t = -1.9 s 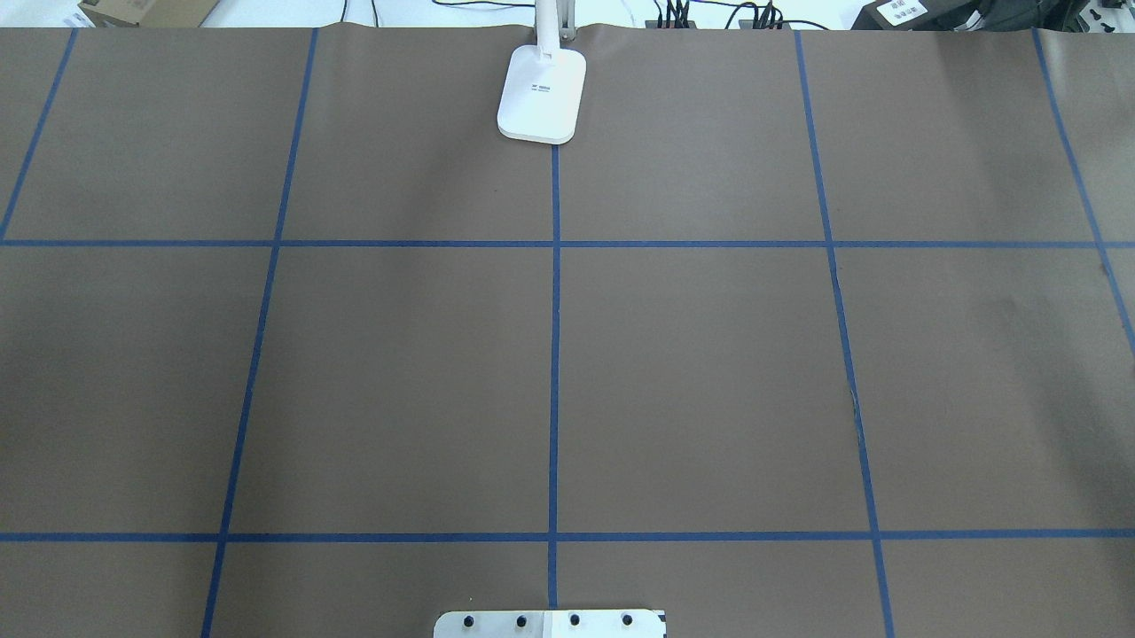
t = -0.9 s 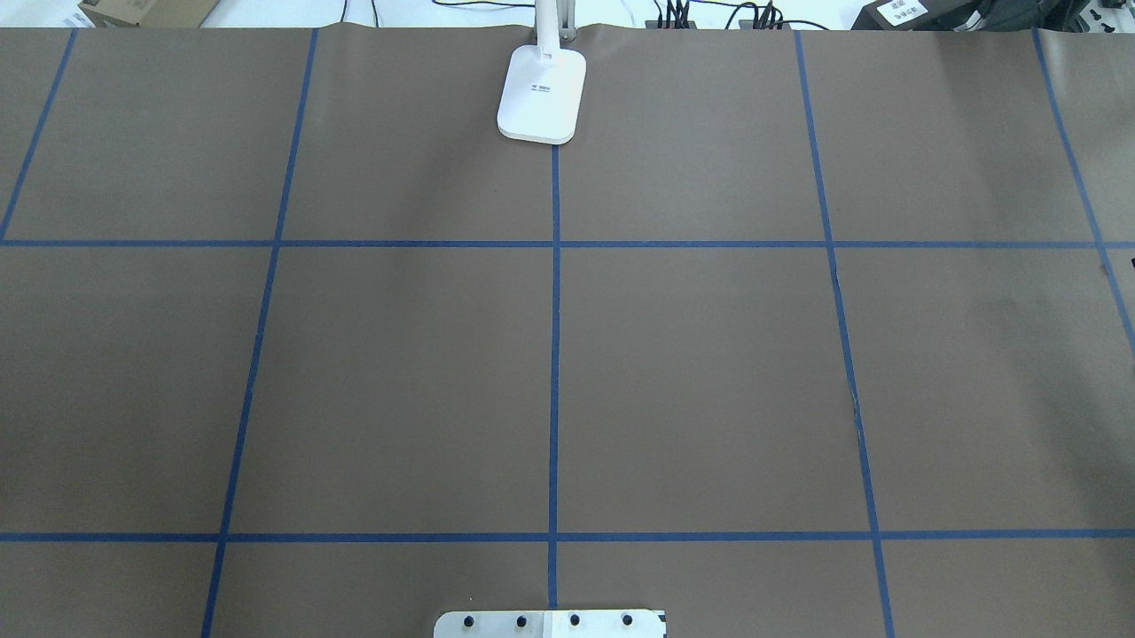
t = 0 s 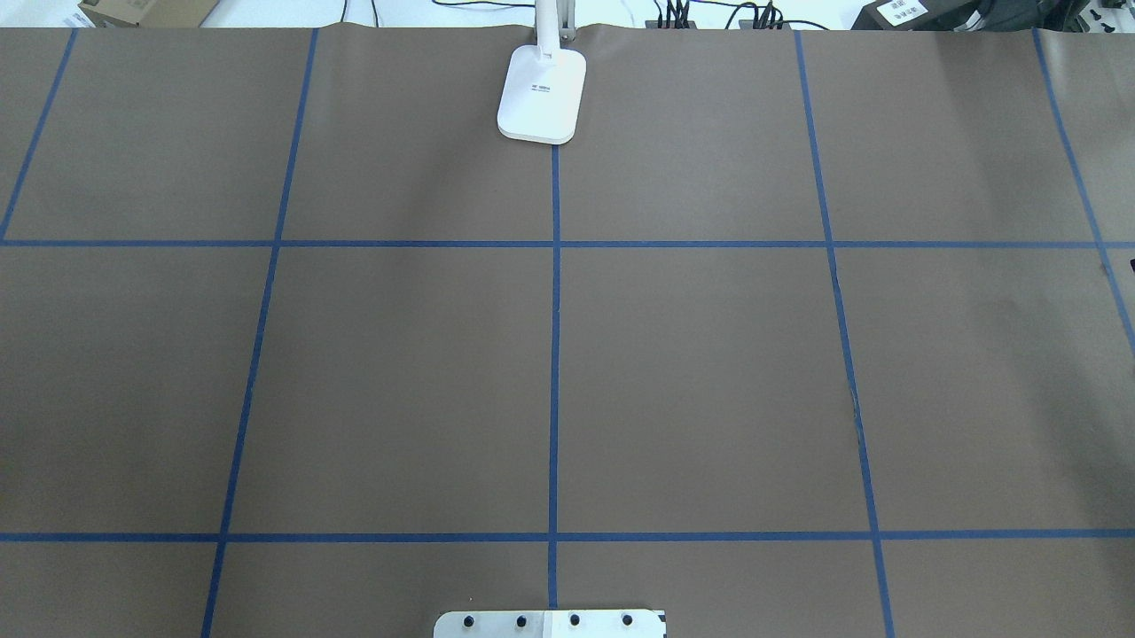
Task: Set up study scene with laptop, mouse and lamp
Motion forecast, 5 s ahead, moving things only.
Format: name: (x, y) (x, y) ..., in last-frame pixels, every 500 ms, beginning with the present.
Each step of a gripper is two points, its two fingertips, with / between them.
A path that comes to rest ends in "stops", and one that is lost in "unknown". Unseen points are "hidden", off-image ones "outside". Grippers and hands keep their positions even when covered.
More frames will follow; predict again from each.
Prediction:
grey open laptop: hidden hidden hidden (29, 284) (214, 268) (426, 263) (483, 254) (483, 243) (480, 239) stops
robot's left gripper: outside outside outside outside (139, 94)/(140, 91) (391, 144)/(391, 141) (458, 136)/(459, 133) (463, 132)/(463, 129) (463, 125)/(463, 122) stops

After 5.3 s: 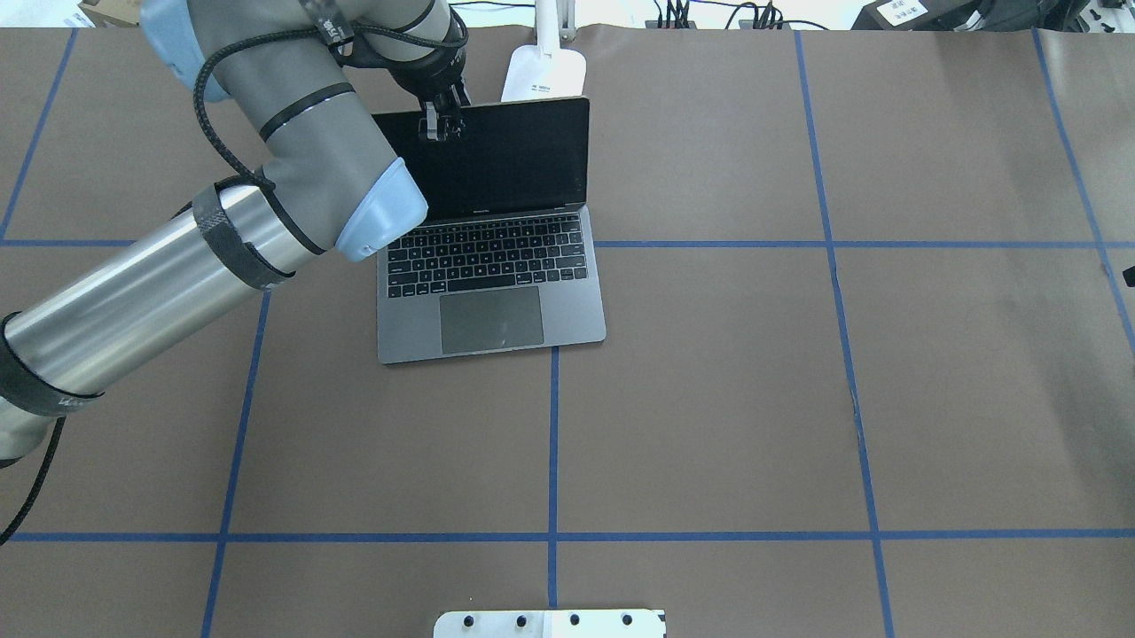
robot's left gripper: (458, 134)/(460, 106) (395, 179)/(410, 116) (306, 228)/(334, 164) (300, 228)/(329, 162) (300, 224)/(330, 154) (300, 220)/(330, 149) (300, 219)/(331, 147) (299, 219)/(330, 145) stops
robot's right gripper: (1133, 276)/outside (1130, 271)/outside outside outside outside outside outside outside outside outside outside

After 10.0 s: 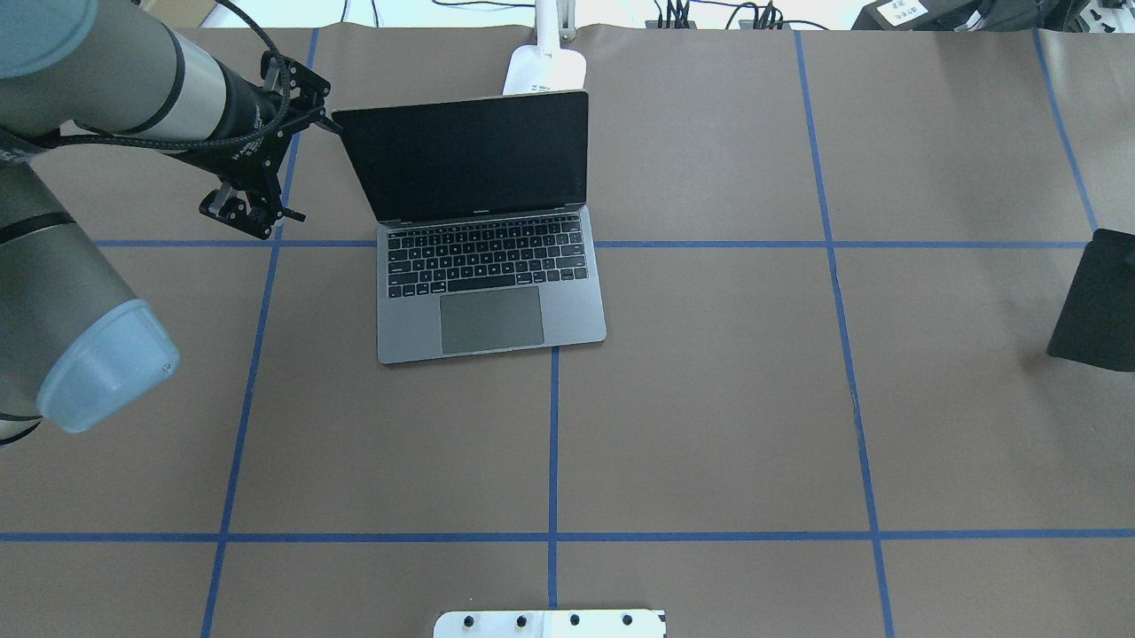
black mouse pad: (1105, 303) (981, 283) (856, 264) (787, 254) (761, 251) (752, 251) (748, 254) (737, 262) stops
robot's left gripper: (296, 211)/(331, 132) (290, 208)/(326, 130) (281, 204)/(318, 127) (274, 198)/(310, 120) (273, 194)/(309, 115) (270, 191)/(306, 112) (267, 191)/(305, 110) (265, 192)/(303, 110) (253, 197)/(296, 116) (216, 218)/(271, 145) (165, 300)/(246, 261)
robot's right gripper: (1111, 253)/(1111, 253) (955, 235)/(955, 235) (843, 217)/(843, 218) (778, 210)/(778, 210) (742, 199)/(742, 199) (710, 183)/(732, 193) (695, 174)/(719, 189) (685, 155)/(708, 175) (724, 160)/(748, 183) (814, 207)/(839, 223) (938, 216)/(973, 222)

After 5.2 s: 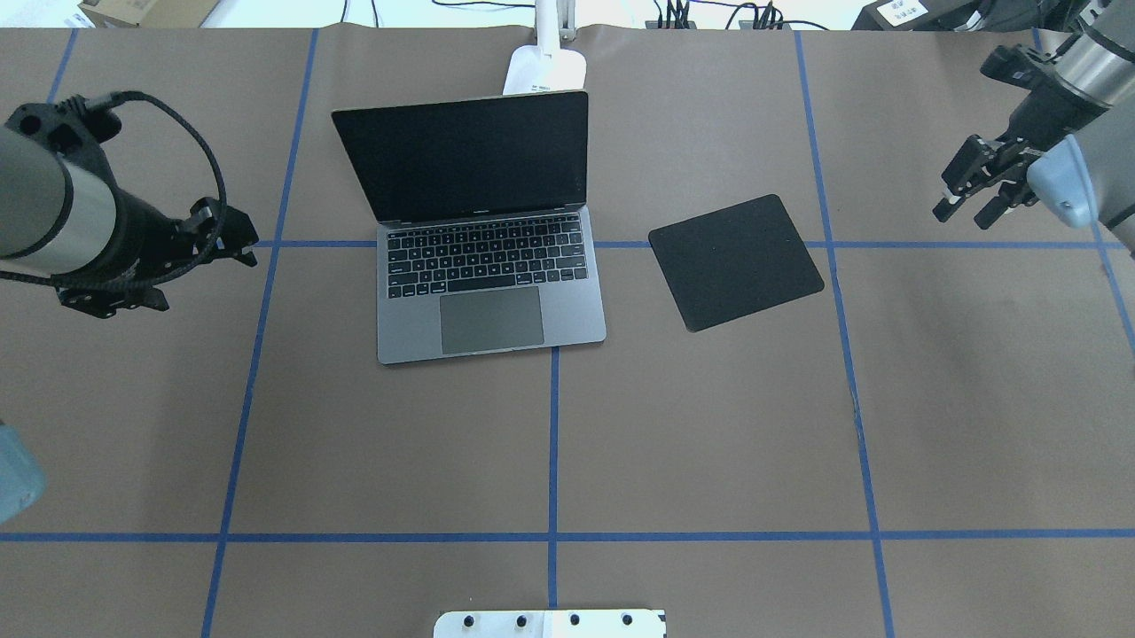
robot's left gripper: (137, 334)/(222, 306) (34, 444)/(117, 434) outside/(77, 504) (5, 547)/(81, 537) outside/(56, 584) outside/(12, 607) outside outside outside outside outside
robot's right gripper: (970, 221)/(1013, 223) (1027, 231)/(1092, 223) (1029, 229)/(1095, 220) (1026, 224)/(1092, 214) (1022, 221)/(1088, 211) (1020, 223)/(1086, 215) (1010, 221)/(1076, 213) (1004, 222)/(1070, 214) (998, 227)/(1064, 220) stops

